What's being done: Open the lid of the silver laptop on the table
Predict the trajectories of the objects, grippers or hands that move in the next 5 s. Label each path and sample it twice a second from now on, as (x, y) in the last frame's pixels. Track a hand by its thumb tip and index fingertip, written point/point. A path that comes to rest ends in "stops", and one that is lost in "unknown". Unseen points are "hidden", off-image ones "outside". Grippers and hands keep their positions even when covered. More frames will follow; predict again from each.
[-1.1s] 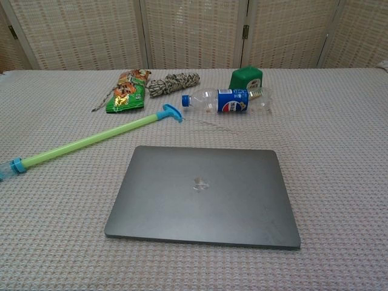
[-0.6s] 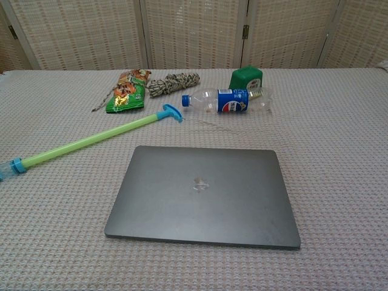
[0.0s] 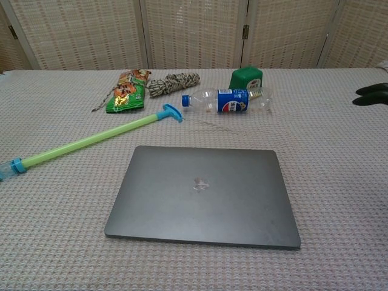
silver laptop: (202, 194) (202, 194) (202, 194) (202, 194) (202, 190) (200, 182) (200, 174) (202, 170) (202, 168) (203, 166) (205, 162)
left robot hand: outside outside outside outside outside outside (5, 191)/(38, 149) (47, 207)/(92, 173) (99, 214)/(147, 192) (121, 213)/(165, 195) (125, 214)/(165, 197)
right robot hand: (387, 173)/(353, 102) (280, 227)/(219, 162) (218, 241)/(160, 186) (194, 246)/(139, 195) (190, 240)/(138, 194) (184, 219)/(139, 188) (186, 193)/(142, 169) (188, 179)/(144, 154) (189, 170)/(145, 145) (191, 170)/(148, 145) (195, 170)/(153, 145)

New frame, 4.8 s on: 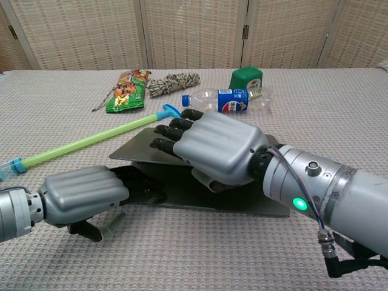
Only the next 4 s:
silver laptop: (204, 164) (206, 158) (208, 150) (209, 136) (210, 127) (210, 120) stops
left robot hand: (124, 214)/(166, 198) (125, 213)/(164, 196) (125, 213)/(165, 195) (127, 213)/(166, 195) (127, 213)/(166, 195) (127, 213)/(165, 194) (126, 208)/(164, 190) (77, 154)/(118, 131) outside
right robot hand: (193, 170)/(150, 145) (198, 162)/(158, 136) (206, 129)/(169, 98) (214, 85)/(182, 52) (221, 57)/(195, 27) (227, 37)/(206, 9) (227, 27)/(207, 1) (283, 19)/(267, 0) outside

